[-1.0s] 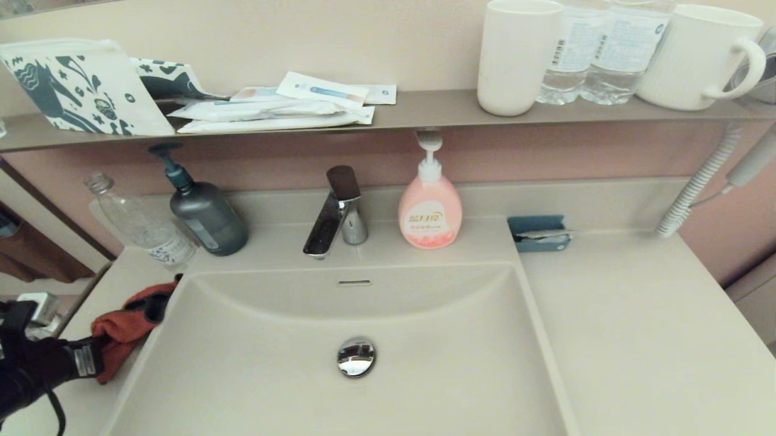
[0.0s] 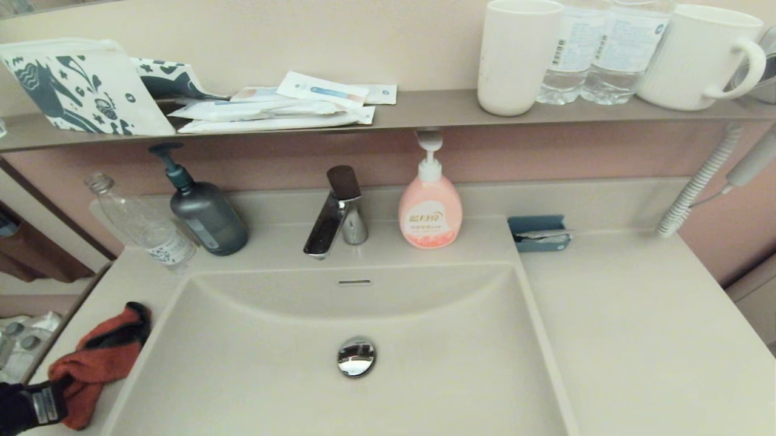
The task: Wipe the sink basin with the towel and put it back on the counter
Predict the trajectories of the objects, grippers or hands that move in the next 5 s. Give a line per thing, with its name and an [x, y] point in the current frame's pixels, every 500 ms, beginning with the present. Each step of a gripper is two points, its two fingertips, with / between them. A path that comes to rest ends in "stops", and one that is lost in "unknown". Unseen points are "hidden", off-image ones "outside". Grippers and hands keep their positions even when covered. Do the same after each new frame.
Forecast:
orange-red towel: [97, 365] [112, 345] [126, 325] [142, 306] [142, 297] [133, 311] [124, 325] [122, 332] [122, 338] stops
robot's left gripper: [66, 383]/[68, 383] [86, 362]/[88, 362] [125, 317]/[127, 317] [153, 288]/[155, 288] [159, 273]/[160, 273] [147, 291]/[149, 291] [116, 322]/[118, 322] [103, 334]/[105, 334] [108, 331]/[119, 332] [87, 329]/[132, 331] [47, 323]/[112, 323]

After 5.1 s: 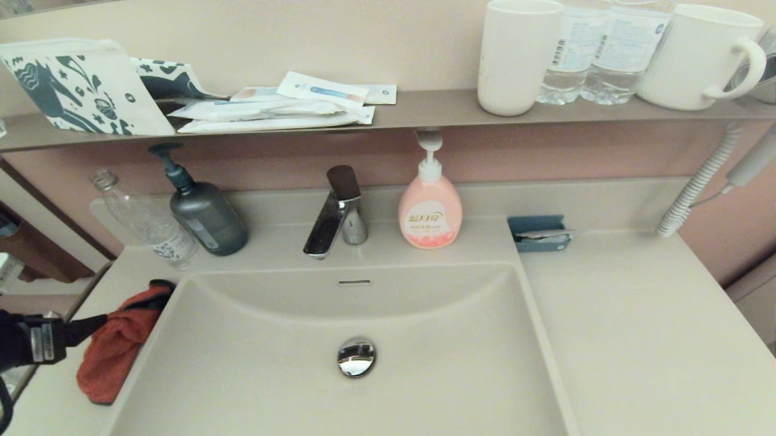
robot's left gripper: [41, 321]/[106, 321] [83, 317]/[84, 317] [183, 294]/[185, 294] [98, 314]/[100, 314] outside outside outside outside outside outside outside

